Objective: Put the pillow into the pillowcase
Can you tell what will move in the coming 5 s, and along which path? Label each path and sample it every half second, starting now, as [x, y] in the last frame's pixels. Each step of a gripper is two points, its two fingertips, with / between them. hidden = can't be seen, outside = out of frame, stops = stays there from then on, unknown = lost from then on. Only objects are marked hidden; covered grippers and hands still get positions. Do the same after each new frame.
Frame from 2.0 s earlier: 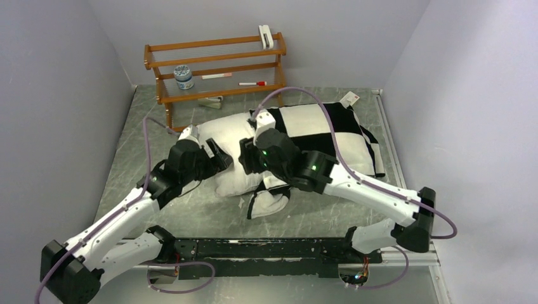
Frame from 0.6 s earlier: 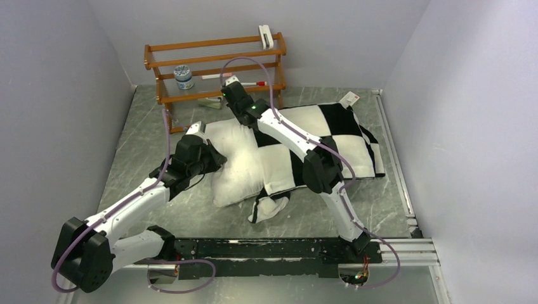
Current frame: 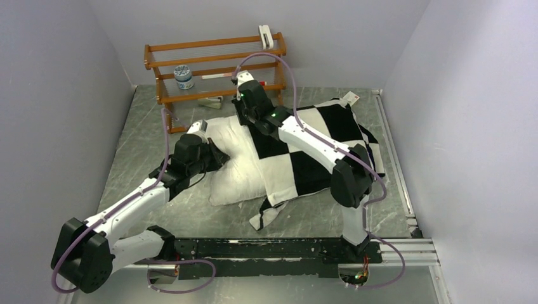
white pillow: [279, 152] [282, 149] [282, 149] [282, 149] [283, 149] [285, 148] [283, 148] [282, 150] [281, 146] [285, 131] [284, 122]
black-and-white checkered pillowcase: [310, 153] [309, 145] [311, 146] [313, 146] [314, 146] [314, 146] [315, 146] [316, 145] [316, 145] [323, 141] [326, 140]
robot's left gripper: [229, 156]/[229, 156] [233, 152]/[233, 152] [235, 151]/[235, 151] [235, 155]/[235, 155] [236, 155]/[236, 155] [246, 152]/[246, 152] [239, 152]/[245, 149] [213, 147]/[226, 139] [199, 149]/[210, 143] [209, 149]/[212, 148] [229, 173]/[234, 163]
robot's right gripper: [237, 114]/[237, 114] [219, 120]/[219, 120] [218, 117]/[222, 115] [249, 108]/[259, 103] [254, 114]/[255, 113] [249, 114]/[249, 114] [246, 121]/[260, 119] [243, 148]/[268, 138] [258, 144]/[258, 144] [290, 110]/[290, 110] [302, 100]/[302, 100]

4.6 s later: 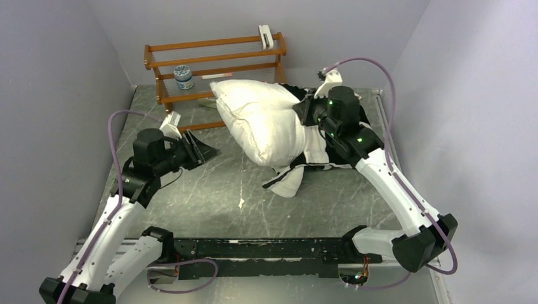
white pillow: [286, 127] [283, 120] [282, 114] [282, 113] [282, 113] [282, 113] [282, 118] [281, 123] [279, 132] [273, 162] [269, 165]
black-and-white checkered pillowcase: [324, 139] [327, 141] [328, 141] [328, 141] [326, 141] [322, 142] [316, 145] [310, 148] [307, 151] [317, 155] [315, 155]
robot's left gripper: [214, 154]/[220, 151] [242, 172]/[247, 162] [268, 180]/[270, 171] [276, 170]/[277, 159] [283, 154]/[284, 153] [243, 136]/[243, 136] [221, 132]/[221, 132] [211, 128]/[211, 128] [213, 164]/[213, 164] [216, 179]/[216, 179] [223, 186]/[223, 186]
robot's right gripper: [296, 106]/[296, 106] [301, 98]/[302, 98] [303, 89]/[303, 89] [303, 89]/[303, 89] [303, 89]/[303, 89] [303, 90]/[304, 90] [304, 95]/[304, 95] [300, 104]/[300, 104] [298, 121]/[299, 121] [279, 159]/[279, 159] [260, 142]/[279, 138]

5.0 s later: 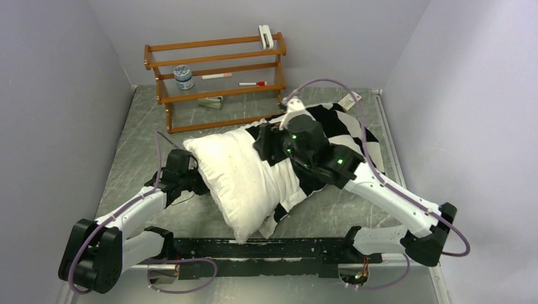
white pillow: [269, 165] [273, 163] [286, 154] [288, 156] [288, 157] [288, 153] [288, 150] stops
black-and-white checkered pillowcase: [315, 155] [313, 156] [312, 157] [313, 157] [313, 159] [308, 158] stops
robot's left gripper: [223, 186]/[223, 186] [221, 185]/[221, 185] [214, 181]/[223, 176] [210, 180]/[224, 173] [224, 164]/[236, 158] [225, 147]/[225, 147] [210, 153]/[210, 153] [208, 147]/[208, 147] [211, 169]/[217, 165] [211, 186]/[220, 178] [229, 210]/[238, 197]
robot's right gripper: [255, 144]/[275, 139] [219, 169]/[238, 153] [262, 138]/[262, 138] [266, 142]/[267, 142] [268, 142]/[268, 142] [270, 139]/[270, 139] [275, 134]/[275, 134] [275, 129]/[275, 129] [268, 136]/[268, 136] [266, 132]/[266, 132] [268, 131]/[268, 132]

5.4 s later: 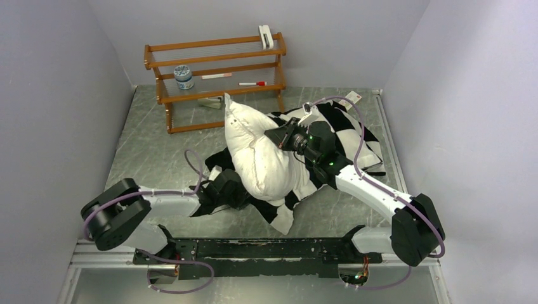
white pillow: [285, 148] [284, 147] [279, 147] [274, 147] [274, 148] [275, 148] [277, 151] [281, 153] [284, 156] stops
black-and-white checkered pillowcase: [305, 160] [308, 156] [312, 153] [314, 151] [314, 151] [313, 150] [316, 150] [320, 149] [323, 149] stops
robot's left gripper: [252, 198]/[256, 192] [231, 173]/[231, 173] [237, 172]/[237, 172] [237, 171]/[237, 171] [237, 172]/[237, 172] [241, 173]/[241, 173] [245, 175]/[245, 175] [243, 175]/[248, 174] [212, 174]/[229, 171] [219, 195]/[238, 193] [249, 183]/[249, 183]
robot's right gripper: [268, 131]/[269, 131] [275, 129]/[276, 129] [253, 138]/[268, 133] [277, 134]/[287, 132] [277, 133]/[278, 132] [252, 134]/[252, 134] [251, 132]/[251, 132] [264, 136]/[264, 136] [267, 140]/[267, 140] [263, 136]/[263, 136] [256, 144]/[256, 144]

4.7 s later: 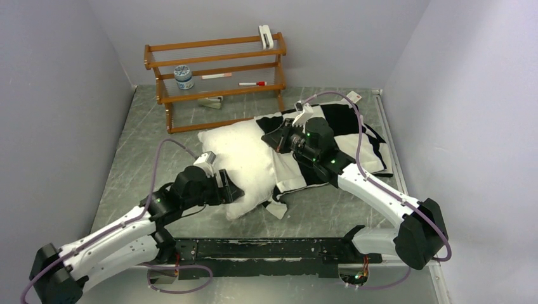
white pillow: [284, 156] [288, 151] [292, 146] [293, 144] [293, 142] [292, 149] [290, 155] [289, 156] [288, 156] [287, 158] [284, 159]
black-and-white checkered pillowcase: [324, 149] [324, 147] [324, 146] [324, 144] [320, 143] [321, 152] [322, 155] [321, 155] [320, 155] [318, 156] [315, 157]
robot's left gripper: [229, 193]/[242, 192] [254, 179]/[254, 179] [256, 169]/[256, 169] [258, 162]/[258, 162] [256, 161]/[256, 161] [256, 167]/[256, 167] [238, 177]/[253, 174] [205, 157]/[225, 151] [207, 147]/[227, 140] [228, 145]/[229, 145] [226, 151]/[226, 151]
robot's right gripper: [262, 137]/[263, 137] [257, 144]/[260, 143] [279, 163]/[294, 160] [279, 182]/[295, 176] [273, 182]/[273, 182] [257, 191]/[257, 191] [258, 164]/[271, 160] [257, 113]/[273, 111] [256, 110]/[271, 108] [254, 116]/[268, 112] [245, 117]/[245, 117]

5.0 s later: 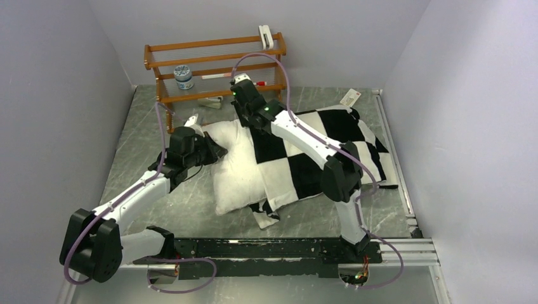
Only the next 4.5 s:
white pillow: [284, 160] [283, 153] [283, 145] [283, 144] [283, 144] [283, 144] [284, 148] [284, 151] [280, 151] [272, 145]
black-and-white checkered pillowcase: [314, 157] [303, 145] [306, 139] [309, 139] [309, 139] [311, 139] [314, 143] [318, 147] [322, 160] [322, 167]
robot's left gripper: [226, 151]/[226, 151] [230, 154]/[231, 154] [232, 146]/[232, 146] [232, 146]/[232, 146] [232, 146]/[232, 146] [234, 147]/[234, 147] [235, 147]/[235, 147] [242, 145]/[242, 145] [243, 131]/[248, 129] [211, 104]/[224, 101]
robot's right gripper: [243, 118]/[243, 118] [224, 123]/[224, 123] [214, 120]/[218, 118] [258, 135]/[271, 128] [260, 146]/[274, 138] [271, 143]/[278, 138] [271, 140]/[278, 136] [250, 142]/[250, 142] [258, 142]/[258, 142] [297, 107]/[297, 107]

